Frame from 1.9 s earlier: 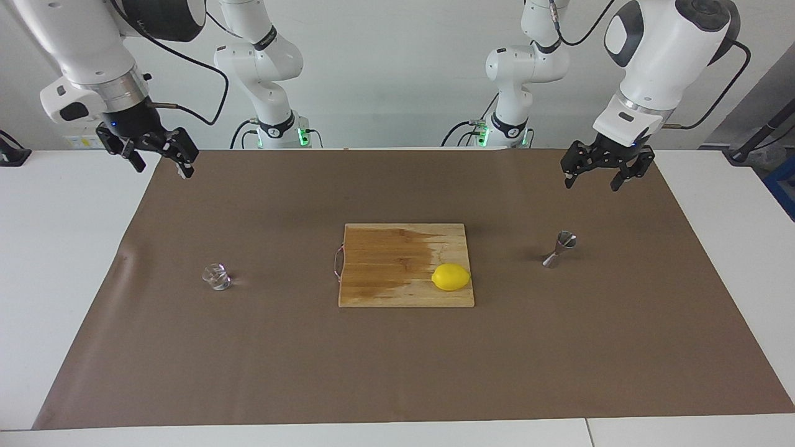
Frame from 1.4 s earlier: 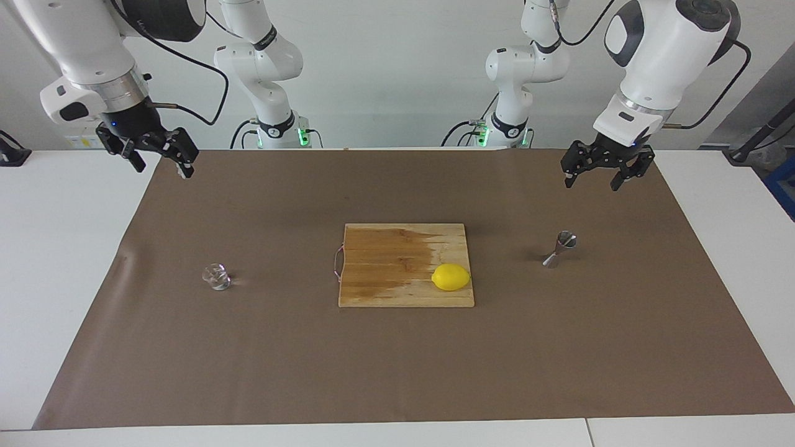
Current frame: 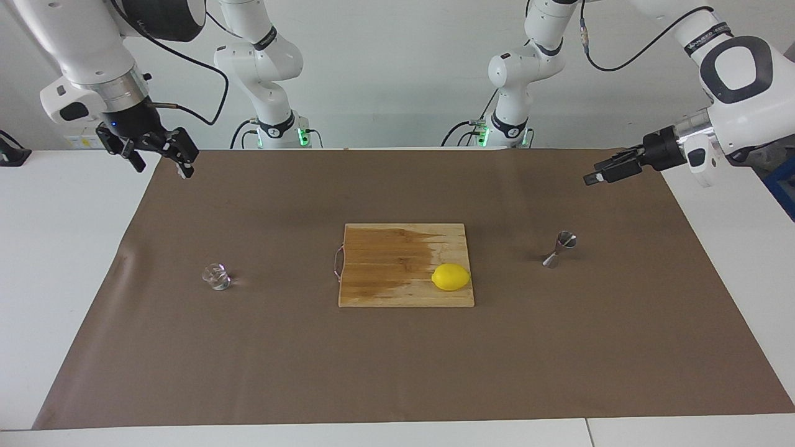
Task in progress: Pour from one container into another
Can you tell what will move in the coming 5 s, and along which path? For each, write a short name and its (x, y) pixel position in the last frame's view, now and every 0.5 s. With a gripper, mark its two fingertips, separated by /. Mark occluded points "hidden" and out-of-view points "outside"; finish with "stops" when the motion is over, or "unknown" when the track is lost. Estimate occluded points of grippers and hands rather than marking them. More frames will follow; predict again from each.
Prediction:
robot's left gripper: (588, 179)/(597, 169) (592, 189)/(591, 165) (596, 206)/(591, 177) (604, 217)/(595, 187) (599, 224)/(590, 193) (591, 243)/(584, 211) (590, 258)/(580, 226) (585, 266)/(575, 234) (578, 267)/(570, 235) (575, 265)/(567, 234) (571, 263)/(563, 232)

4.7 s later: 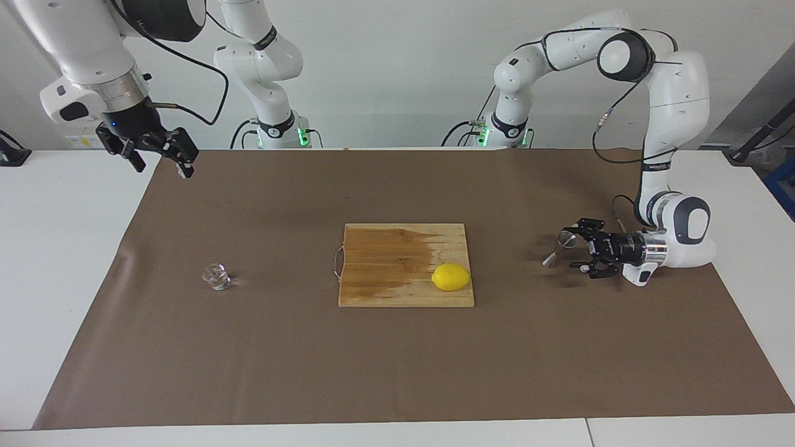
metal jigger: (559, 250) (559, 250) (559, 250) (559, 250) (559, 250) (559, 250) (559, 250) (557, 249) (545, 248) (518, 246) (475, 239)
robot's left gripper: (573, 265)/(565, 233) (570, 262)/(563, 231) (570, 260)/(563, 230) (570, 260)/(563, 229) (568, 258)/(562, 231) (565, 254)/(560, 234) (564, 252)/(560, 236) (563, 252)/(559, 235) (552, 248)/(549, 232) (525, 248)/(522, 230) (476, 241)/(475, 223)

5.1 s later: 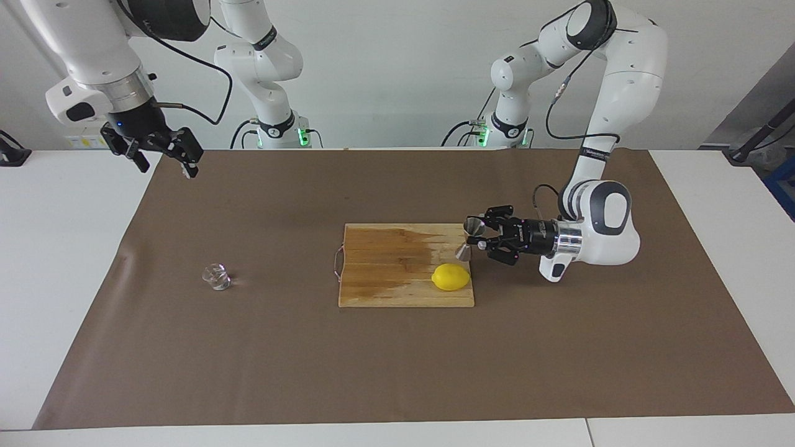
metal jigger: (470, 238) (435, 238) (415, 244) (406, 247) stops
robot's left gripper: (471, 240)/(470, 222) (433, 239)/(432, 222) (410, 245)/(408, 228) (404, 247)/(403, 232) (399, 251)/(398, 235) (400, 252)/(398, 236) (407, 261)/(403, 234) (409, 264)/(405, 234) (430, 273)/(424, 244) (454, 260)/(452, 233) (489, 246)/(495, 226)
robot's right gripper: (147, 169)/(193, 173) (147, 169)/(193, 173) (151, 164)/(196, 169) (155, 155)/(200, 160) (156, 172)/(202, 172) (163, 203)/(207, 188) (168, 221)/(202, 196) (176, 249)/(200, 219) (180, 279)/(201, 246) (202, 283)/(217, 250) (209, 288)/(222, 255)

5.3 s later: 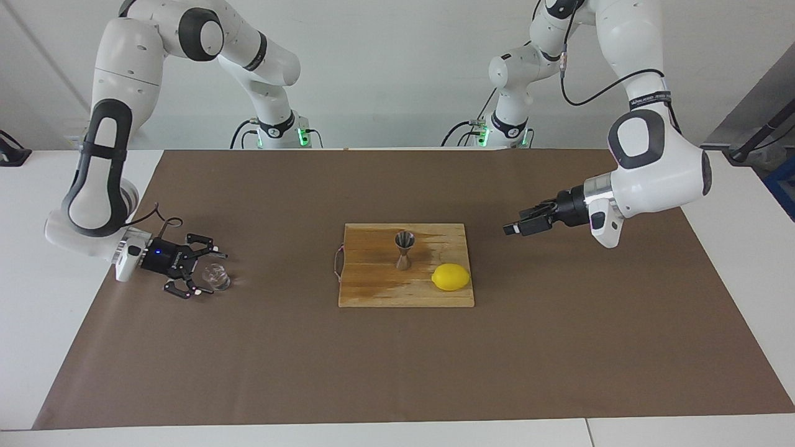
small clear glass: (216, 277) (216, 277) (217, 276) (217, 275) (223, 273) (242, 265) (307, 247) (351, 242) (371, 238) (386, 236) (393, 233)
robot's left gripper: (508, 230)/(522, 217) (528, 220)/(561, 218) (541, 211)/(581, 216) (560, 186)/(603, 193) (584, 177)/(625, 179) (589, 168)/(629, 166) (591, 176)/(631, 174) stops
robot's right gripper: (214, 292)/(227, 259) (216, 290)/(227, 260) (217, 288)/(227, 263) (220, 285)/(226, 267) (217, 290)/(224, 273) (242, 279)/(249, 261) (307, 261)/(310, 243) (365, 253)/(364, 236) (368, 255)/(368, 239) (387, 252)/(388, 235) (391, 250)/(392, 234)

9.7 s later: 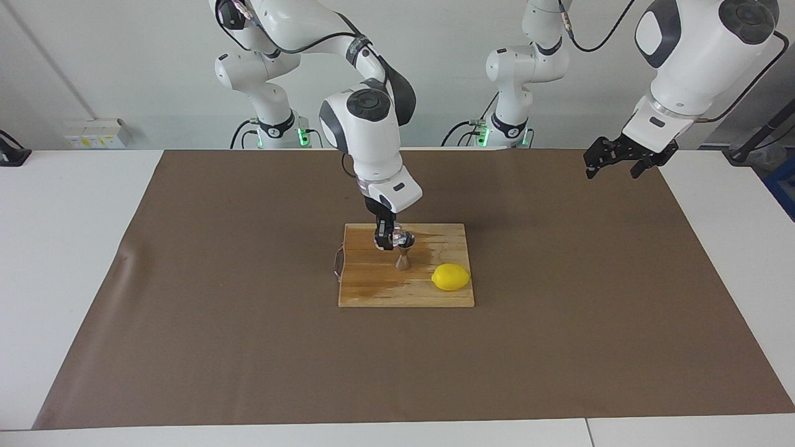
small clear glass: (394, 237) (391, 236) (389, 237) (389, 236) (388, 235) (392, 236) (393, 236) (393, 236) (391, 239) (395, 242) (335, 255)
robot's right gripper: (389, 248)/(391, 233) (389, 244)/(391, 229) (388, 246)/(389, 231) (389, 246)/(390, 230) (387, 244)/(388, 229) (390, 245)/(391, 230) (391, 245)/(392, 230) (391, 245)/(392, 230) (390, 248)/(392, 232) (391, 256)/(395, 240) (333, 273)/(340, 256)

